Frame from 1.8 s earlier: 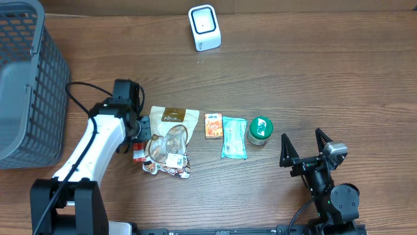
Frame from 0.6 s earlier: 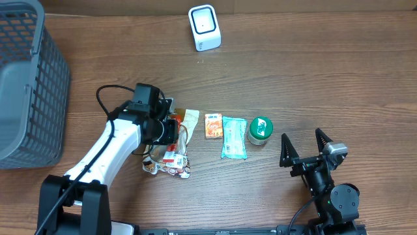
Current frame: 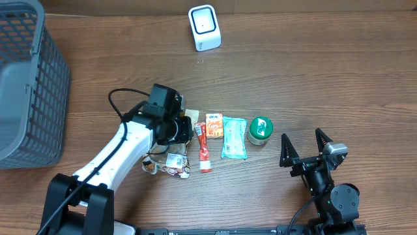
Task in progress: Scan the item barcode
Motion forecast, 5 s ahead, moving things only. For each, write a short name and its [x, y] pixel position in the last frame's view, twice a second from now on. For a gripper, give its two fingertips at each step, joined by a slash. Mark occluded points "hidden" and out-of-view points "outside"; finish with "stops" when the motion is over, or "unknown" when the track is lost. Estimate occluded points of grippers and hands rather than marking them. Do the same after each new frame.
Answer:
beige and brown snack pouch: [170, 142] [167, 143] [165, 144] [163, 145] [163, 144] [162, 143] [161, 141] [158, 139] [156, 136] stops
robot's left gripper: [190, 135]/[191, 135] [184, 134]/[186, 134] [178, 138]/[181, 138] [168, 133]/[172, 132] [161, 150]/[168, 148] [162, 157]/[169, 155] [160, 150]/[166, 148] [159, 142]/[163, 141] [155, 139]/[163, 138] [154, 160]/[169, 157] [149, 164]/[167, 161]

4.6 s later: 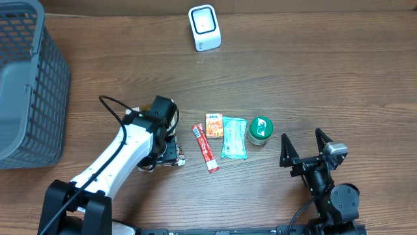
robot's left gripper: [154, 161]/[169, 159] [148, 163]/[166, 160] [149, 145]/[167, 142] [122, 112]/[154, 102] [102, 118]/[133, 104] stops
robot's right gripper: [285, 136]/[316, 130] [285, 136]/[316, 130] [285, 136]/[317, 130] [285, 136]/[317, 130] [285, 136]/[316, 130] [285, 136]/[316, 130] [283, 137]/[314, 131] [291, 141]/[324, 133] [306, 114]/[344, 111] [273, 93]/[285, 94] [211, 116]/[222, 115]

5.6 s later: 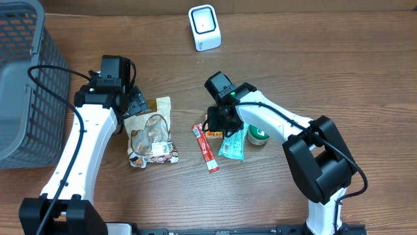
small orange packet: [214, 125] [209, 125] [209, 125] [209, 125] [209, 125] [211, 124] [218, 121] hidden [208, 102] [208, 108] [211, 112]
robot's right gripper: [212, 128]/[223, 128] [207, 126]/[218, 126] [207, 126]/[219, 127] [213, 123]/[224, 124] [212, 126]/[220, 126] [213, 127]/[215, 127] [225, 115]/[225, 115] [215, 110]/[215, 110] [211, 105]/[211, 105] [210, 112]/[210, 112] [213, 114]/[213, 114]

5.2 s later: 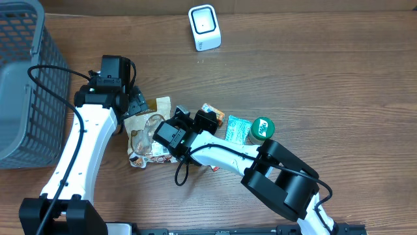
robot's right gripper: [215, 116]/[215, 116] [212, 123]/[215, 115] [218, 122]/[223, 114] [223, 109]/[232, 103] [225, 101]/[236, 97] [220, 110]/[231, 107] [213, 111]/[223, 108] [217, 105]/[229, 101] [219, 116]/[231, 113] [213, 117]/[222, 116] [210, 113]/[220, 111]

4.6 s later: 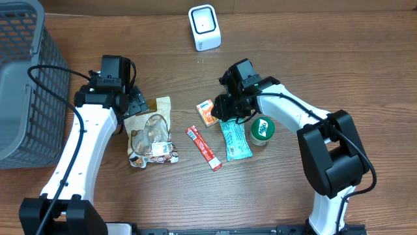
small orange packet: [208, 113] [208, 113] [206, 114] [206, 114] [204, 114] [206, 112] [213, 99] [219, 95] [220, 99] stops
robot's right gripper: [213, 114]/[223, 113] [208, 114]/[217, 112] [210, 112]/[219, 110] [210, 113]/[217, 112] [213, 114]/[215, 114] [210, 114]/[210, 114] [217, 105]/[217, 105] [223, 99]/[223, 99] [222, 102]/[222, 102] [222, 105]/[222, 105] [220, 109]/[224, 105]

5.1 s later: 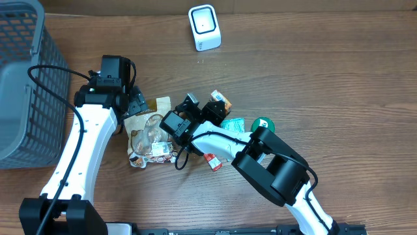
robot's right gripper: [220, 110]/[224, 104] [218, 112]/[226, 102] [210, 105]/[223, 92] [212, 109]/[230, 97] [211, 109]/[230, 98] [223, 108]/[228, 105] [220, 107]/[225, 104] [209, 102]/[224, 96] [209, 101]/[224, 96] [208, 102]/[225, 96] [220, 110]/[226, 108]

